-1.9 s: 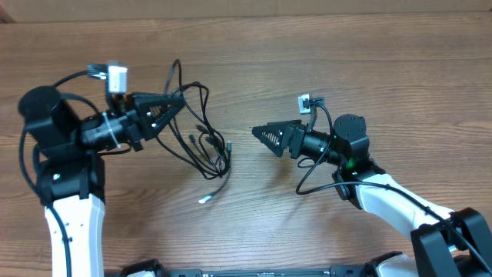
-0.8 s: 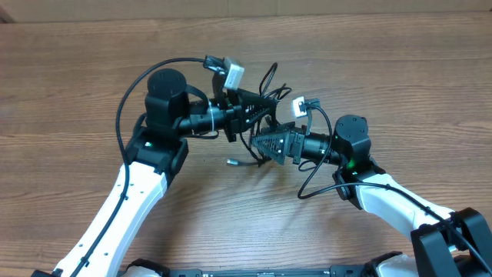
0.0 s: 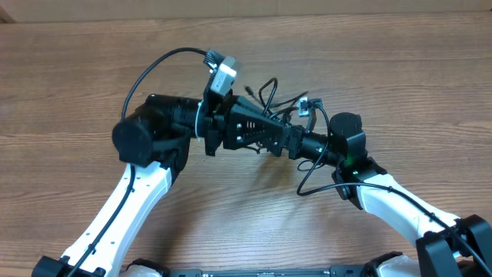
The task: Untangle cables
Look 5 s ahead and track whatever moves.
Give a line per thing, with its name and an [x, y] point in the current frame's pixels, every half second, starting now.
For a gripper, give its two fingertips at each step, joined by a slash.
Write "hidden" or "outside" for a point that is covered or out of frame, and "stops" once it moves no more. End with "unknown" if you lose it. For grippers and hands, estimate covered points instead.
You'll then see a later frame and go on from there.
short thin black cable: [275, 117] [270, 119] [265, 121] [260, 117] [255, 115] [249, 128] [245, 138] [249, 138] [254, 137] [271, 141] [280, 147]
thick black cable with silver plugs: [268, 114] [259, 114] [245, 112] [228, 106] [219, 100] [198, 104] [182, 111] [189, 125] [196, 140] [211, 161] [216, 169]
long thin black cable: [272, 114] [265, 114] [256, 111] [246, 105] [237, 96] [212, 96] [193, 98] [198, 105] [203, 112] [221, 117] [229, 119]
robot's left gripper: [282, 129]/[282, 130] [274, 122]/[274, 122] [254, 101]/[254, 102] [233, 88]/[233, 88] [218, 79]/[218, 79] [195, 70]/[195, 70] [171, 58]/[170, 58] [165, 56]/[165, 56] [177, 85]/[177, 84] [160, 122]/[189, 113] [140, 132]/[175, 121]
robot's right gripper: [255, 133]/[270, 132] [256, 131]/[271, 132] [259, 128]/[276, 130] [261, 126]/[280, 130] [264, 125]/[284, 130] [264, 125]/[285, 130] [273, 128]/[296, 138] [274, 128]/[297, 138] [286, 141]/[310, 156] [299, 148]/[327, 165] [331, 161]/[360, 182]

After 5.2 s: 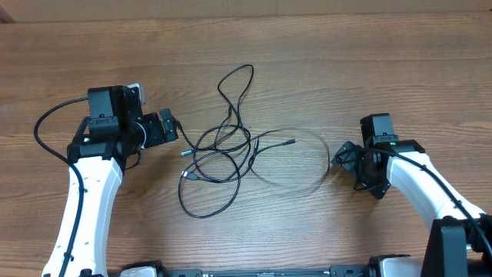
short thin black cable: [281, 150] [280, 152] [280, 152] [280, 152] [278, 152] [276, 152] [279, 154] [285, 157] [296, 159] [322, 151] [326, 133]
thick black cable with silver plugs: [217, 169] [217, 169] [217, 169] [217, 169] [217, 169] [217, 169] [218, 170] [219, 170] [228, 172] [268, 177] [285, 179]
long thin black cable: [228, 119] [228, 119] [228, 119] [228, 119] [228, 119] [228, 119] [229, 120] [229, 122] [235, 125] [264, 132] [275, 135]
robot's right gripper: [338, 163]/[367, 186] [326, 151]/[356, 169] [309, 152]/[341, 156] [305, 152]/[334, 147] [307, 149]/[325, 145] [314, 146]/[315, 146] [311, 153]/[311, 153] [319, 162]/[319, 162] [337, 149]/[337, 149] [358, 124]/[358, 124] [354, 94]/[354, 93]

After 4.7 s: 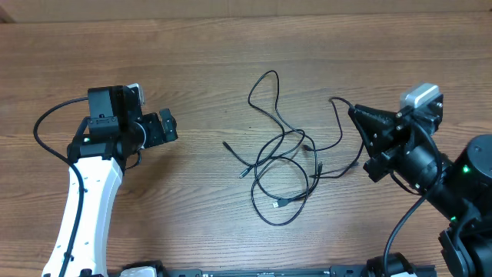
short thin black cable: [332, 148] [321, 123] [350, 114] [338, 77] [320, 45] [368, 65] [405, 79] [414, 81] [417, 81] stops
robot's right gripper: [352, 110]/[352, 110] [358, 89]/[358, 89] [367, 53]/[367, 53] [351, 10]/[351, 10] outside [440, 17]/[440, 17] outside outside [451, 71]/[470, 89] [393, 97]/[420, 113] [380, 114]/[413, 126]

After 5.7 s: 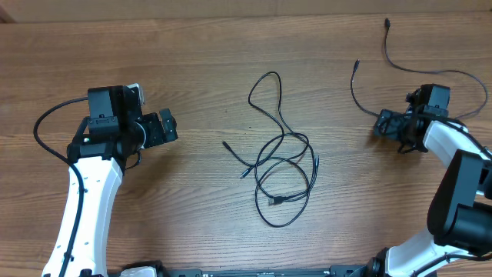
short thin black cable: [420, 81] [420, 81] [421, 77] [421, 75] [421, 75] [421, 75] [422, 75] [423, 73] [426, 69] [434, 62] [435, 60]
robot's right gripper: [377, 125]/[409, 136] [382, 119]/[415, 131] [396, 107]/[428, 120] [425, 102]/[455, 119] [420, 107]/[449, 125] [397, 114]/[430, 122] [385, 109]/[419, 114] [388, 97]/[421, 102] [404, 83]/[436, 89] [423, 77]/[456, 85] [417, 89]/[449, 96]

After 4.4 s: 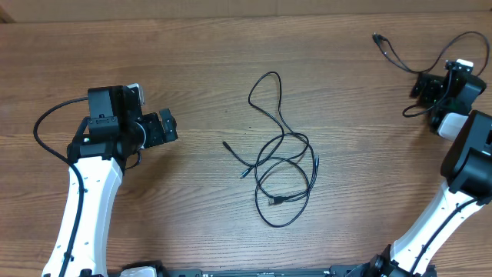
robot's right gripper: [422, 77]/[455, 86] [418, 84]/[451, 91] [426, 86]/[463, 95] [362, 110]/[396, 119] [293, 129]/[323, 139] [274, 153]/[308, 168] [273, 152]/[303, 169] [281, 156]/[296, 165] [289, 160]/[289, 160] [289, 154]/[289, 154] [287, 142]/[287, 142]

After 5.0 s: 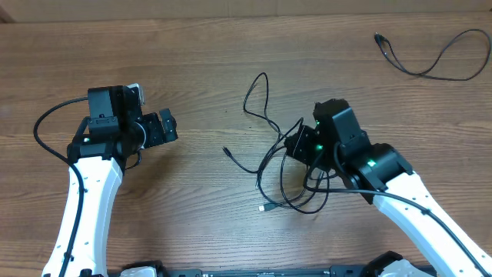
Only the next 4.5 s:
thick black cable with silver plugs: [292, 173] [284, 126] [279, 91] [278, 83] [282, 95] [286, 112] [294, 91] [306, 84] [319, 85] [332, 86]
long thin black cable: [269, 138] [252, 131] [242, 135] [247, 142] [251, 148] [257, 158] [257, 156] [262, 156] [270, 158] [278, 160]
robot's right gripper: [287, 142]/[287, 142] [286, 89]/[286, 89] [286, 49]/[286, 49] [301, 2]/[301, 2] [283, 58]/[283, 58] [289, 64]/[289, 64] [346, 10]/[346, 10] outside outside outside

